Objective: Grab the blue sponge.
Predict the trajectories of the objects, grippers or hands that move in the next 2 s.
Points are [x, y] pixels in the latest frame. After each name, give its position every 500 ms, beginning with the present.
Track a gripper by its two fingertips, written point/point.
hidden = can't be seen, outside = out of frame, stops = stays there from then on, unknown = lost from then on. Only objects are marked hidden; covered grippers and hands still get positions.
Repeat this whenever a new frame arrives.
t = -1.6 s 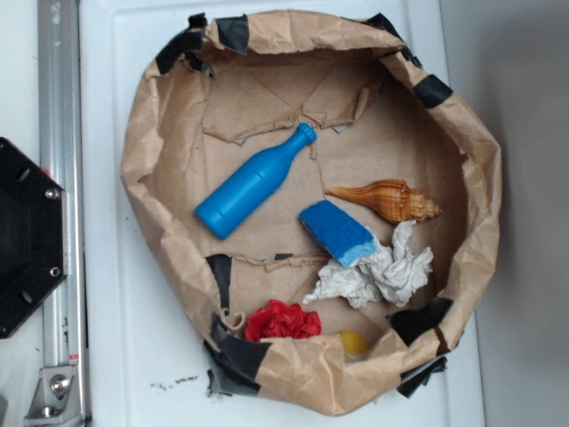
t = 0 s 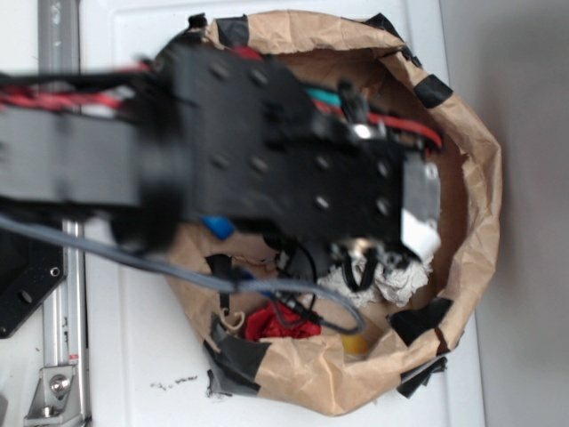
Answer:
robot's right gripper: [372, 157]/[329, 234] [368, 212]/[320, 275] [357, 210]/[323, 256] [358, 142]/[335, 211] [334, 106]/[322, 183]

